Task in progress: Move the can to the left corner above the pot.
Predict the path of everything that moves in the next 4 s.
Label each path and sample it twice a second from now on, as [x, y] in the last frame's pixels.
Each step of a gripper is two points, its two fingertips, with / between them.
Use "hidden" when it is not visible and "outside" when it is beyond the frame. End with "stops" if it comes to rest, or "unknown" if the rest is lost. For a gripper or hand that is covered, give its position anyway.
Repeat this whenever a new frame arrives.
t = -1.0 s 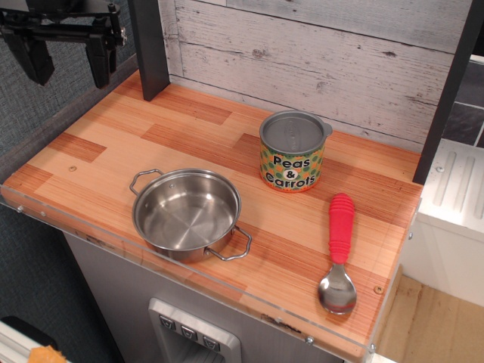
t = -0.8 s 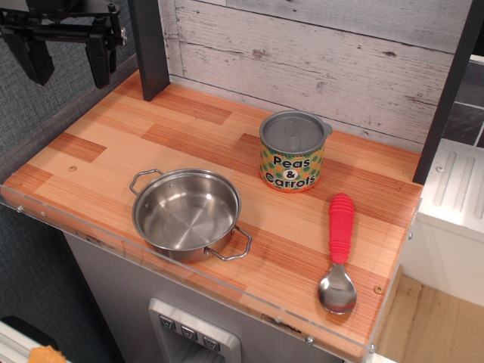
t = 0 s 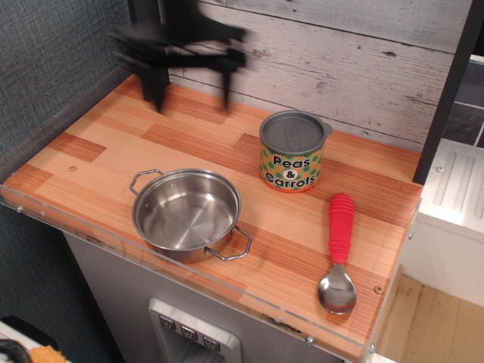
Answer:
peas and carrots can: [293, 150] [293, 150] [293, 150] [285, 149] [244, 139] [196, 128] [147, 118] [143, 118] [141, 118]
black robot gripper: [159, 112]/[225, 108] [268, 151]/[328, 142] [318, 178]/[368, 161] [297, 181]/[338, 157] [256, 170]/[293, 144] [207, 157]/[242, 133] [159, 145]/[191, 122] [143, 107]/[191, 93] [123, 73]/[184, 73]

